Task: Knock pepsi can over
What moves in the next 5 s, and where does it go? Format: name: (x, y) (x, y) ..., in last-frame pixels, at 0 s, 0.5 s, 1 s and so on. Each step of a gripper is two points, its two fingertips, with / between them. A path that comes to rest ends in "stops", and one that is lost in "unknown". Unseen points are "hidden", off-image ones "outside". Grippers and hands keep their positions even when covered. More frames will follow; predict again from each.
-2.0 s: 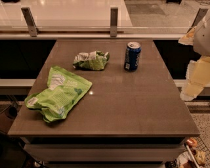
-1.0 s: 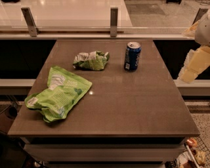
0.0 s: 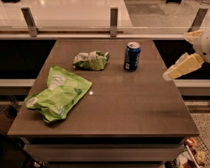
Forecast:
robot gripper: (165, 77)/(185, 36) (156, 71)/(178, 35) (149, 68)/(171, 36) (144, 66)/(164, 38) (140, 66)/(159, 40) (136, 66)/(154, 41) (133, 67)/(151, 43) (130, 67)/(148, 44) (126, 62)/(141, 43) (127, 58)/(137, 47) (126, 57)/(135, 47)

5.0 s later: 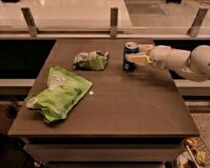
blue pepsi can: (131, 56) (132, 55) (133, 53) (135, 52) (137, 52) (139, 53) (141, 55) (140, 58) (139, 61) (136, 64) (131, 65)
robot gripper: (126, 57)/(135, 47) (127, 55)/(136, 45) (129, 54)/(137, 43) (130, 52)/(138, 41) (131, 52)/(139, 40) (132, 54)/(139, 42) (134, 57)/(140, 44) (132, 61)/(138, 48) (130, 64)/(136, 52) (127, 68)/(132, 55) (122, 71)/(127, 57)

